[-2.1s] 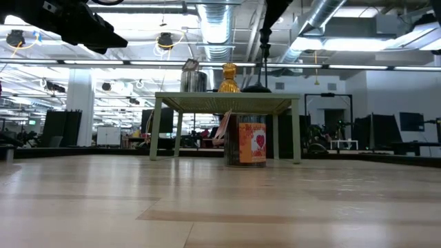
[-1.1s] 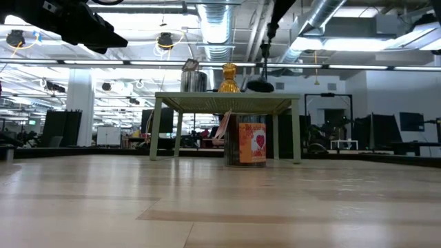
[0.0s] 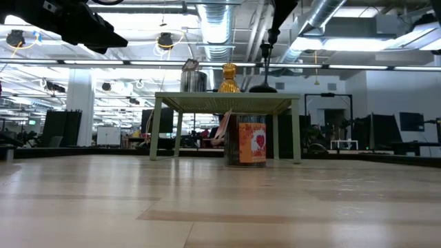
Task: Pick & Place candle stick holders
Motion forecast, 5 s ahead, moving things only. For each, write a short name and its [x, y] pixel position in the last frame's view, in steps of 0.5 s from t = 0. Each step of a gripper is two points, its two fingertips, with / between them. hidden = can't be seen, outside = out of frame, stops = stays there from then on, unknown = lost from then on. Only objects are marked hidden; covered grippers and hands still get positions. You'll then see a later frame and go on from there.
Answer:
robot's left gripper: [126, 44]/[126, 44] [126, 44]/[126, 44] [126, 44]/[126, 44] [126, 44]/[126, 44] [126, 44]/[126, 44] [126, 44]/[126, 44] [126, 44]/[126, 44] [126, 44]/[126, 44] [126, 44]/[126, 44] [124, 34]/[124, 34] [137, 22]/[136, 22]
robot's right gripper: [272, 32]/[272, 32] [272, 33]/[272, 33] [271, 35]/[271, 35] [266, 33]/[266, 33] [265, 29]/[264, 29] [265, 29]/[265, 29] [267, 13]/[266, 15] outside outside [315, 21]/[315, 21] [308, 61]/[308, 61]

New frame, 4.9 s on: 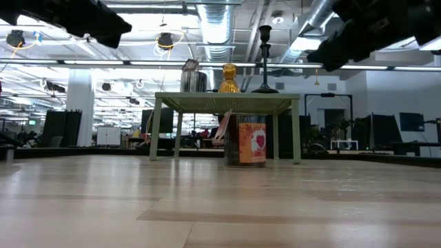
glass jar with orange label: [245, 141] [245, 141] [245, 141] [245, 141] [245, 141] [245, 141] [246, 141] [248, 141] [259, 141] stops
robot's left gripper: [129, 29]/[128, 28] [175, 59]/[175, 59] [206, 54]/[206, 54] [211, 36]/[211, 36] [226, 65]/[226, 65] [221, 84]/[229, 78] [214, 92]/[218, 89] [217, 123]/[227, 117] [231, 100]/[242, 89] [231, 115]/[241, 106] [234, 117]/[244, 108]
robot's right gripper: [308, 58]/[308, 58] [310, 81]/[310, 81] [320, 112]/[320, 112] [326, 115]/[326, 115] [331, 122]/[331, 122] [341, 130]/[341, 130] stops

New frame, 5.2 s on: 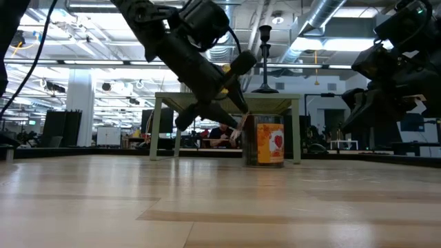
glass jar with orange label: [263, 141] [271, 135] [248, 96] [226, 56] [207, 30] [199, 57] [195, 74] [197, 74] stops
amber glass candle holder: [229, 79] [229, 79] [229, 79] [229, 79] [229, 79] [229, 79] [231, 80] [235, 80] [239, 81] stops
robot's left gripper: [240, 127]/[250, 118] [247, 123]/[248, 122] [248, 105]/[248, 105] [215, 38]/[215, 38] [192, 12]/[192, 12] [177, 41]/[177, 41] [197, 64]/[198, 64] [195, 63]/[195, 62] [191, 70]/[192, 70] [189, 67]/[193, 65] [182, 42]/[186, 38]
robot's right gripper: [343, 132]/[343, 132] [343, 132]/[343, 132] [344, 133]/[344, 133] [344, 133]/[344, 133] [339, 130]/[339, 130] [319, 111]/[319, 111] stops

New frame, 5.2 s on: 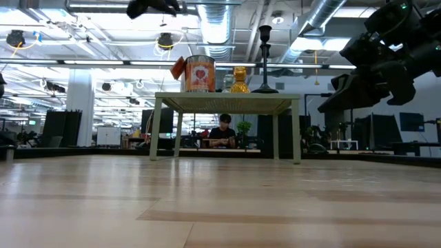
robot's left gripper: [178, 20]/[180, 16] outside outside outside outside outside [105, 3]/[105, 3] [115, 51]/[115, 51] [117, 78]/[117, 78] [117, 90]/[116, 90] [115, 105]/[114, 105]
robot's right gripper: [319, 110]/[319, 110] [315, 96]/[315, 96] [320, 43]/[320, 43] outside outside outside outside [354, 45]/[354, 45] [353, 56]/[353, 56] [351, 59]/[351, 59] [351, 59]/[351, 59]

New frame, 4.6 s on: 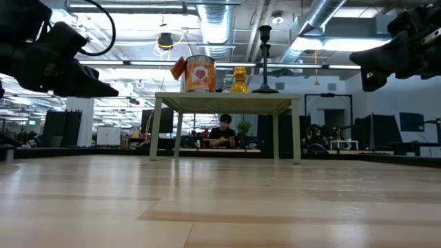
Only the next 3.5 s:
robot's left gripper: [116, 94]/[116, 94] [114, 108]/[114, 108] [113, 112]/[113, 112] stops

